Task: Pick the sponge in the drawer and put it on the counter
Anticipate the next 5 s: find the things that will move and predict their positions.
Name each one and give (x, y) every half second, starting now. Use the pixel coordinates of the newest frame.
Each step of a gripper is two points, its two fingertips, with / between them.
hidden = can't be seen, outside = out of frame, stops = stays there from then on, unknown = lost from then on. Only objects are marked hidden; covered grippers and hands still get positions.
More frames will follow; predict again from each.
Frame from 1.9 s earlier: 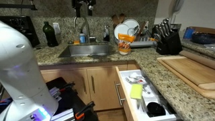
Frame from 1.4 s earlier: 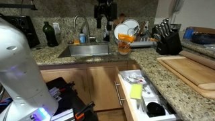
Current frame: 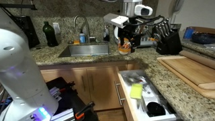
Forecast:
gripper: (133, 52)/(123, 46) (138, 62)/(128, 55) (140, 64)/(131, 57) (141, 79)/(133, 71) (141, 81)/(132, 73) (144, 89)/(136, 82) (144, 92)/(136, 85) (144, 93)/(136, 85) (143, 94)/(135, 86) (142, 94)/(134, 87) (140, 91)/(136, 87)

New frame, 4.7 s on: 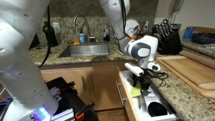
yellow sponge: (136, 90) (137, 88) (137, 84) (142, 69) (151, 55) (164, 53) (176, 51) (178, 53) (163, 65) (147, 77) (137, 85)
gripper: (141, 93)/(134, 87) (139, 90)/(136, 87) (139, 85)/(138, 84) (142, 70)/(141, 69) (155, 53)/(154, 52) (159, 55)/(157, 53) (181, 47)/(180, 45) (183, 54)/(182, 52) (186, 57)/(185, 55) (188, 60)/(185, 53) (190, 62)/(186, 52)

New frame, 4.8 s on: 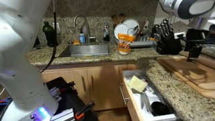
gripper: (190, 62)/(187, 52) (188, 62)/(184, 53) (171, 69)/(167, 62) (159, 69)/(154, 64) (156, 72)/(149, 66) (144, 84)/(136, 79) (147, 85)/(139, 80) (142, 86)/(135, 80) (139, 87)/(133, 81) (135, 90)/(129, 85) (135, 88)/(132, 86)

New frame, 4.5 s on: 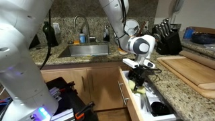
yellow sponge: (137, 87) (139, 83) (141, 80) (144, 75) (158, 58) (167, 58) (176, 57) (184, 57) (185, 62) (187, 67) (188, 72)
gripper: (135, 90)/(129, 84) (135, 88)/(132, 86) (139, 84)/(138, 83) (142, 75)/(140, 75) (155, 60)/(153, 59) (166, 50)/(164, 49) (180, 50)/(178, 49) (180, 58)/(178, 57) (182, 62)/(180, 62) (188, 74)/(186, 74) (185, 73)/(179, 71)

